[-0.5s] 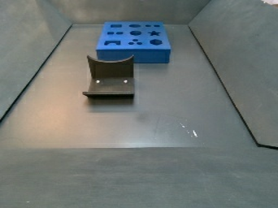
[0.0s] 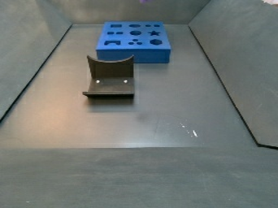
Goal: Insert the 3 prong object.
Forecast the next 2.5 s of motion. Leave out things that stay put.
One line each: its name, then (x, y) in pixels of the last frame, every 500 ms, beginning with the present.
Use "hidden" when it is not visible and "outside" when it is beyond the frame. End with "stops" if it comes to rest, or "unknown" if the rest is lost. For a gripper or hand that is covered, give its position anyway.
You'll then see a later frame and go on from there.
purple three-prong object: (145, 1) (146, 8) (144, 13) (140, 18) (139, 19) (138, 21)

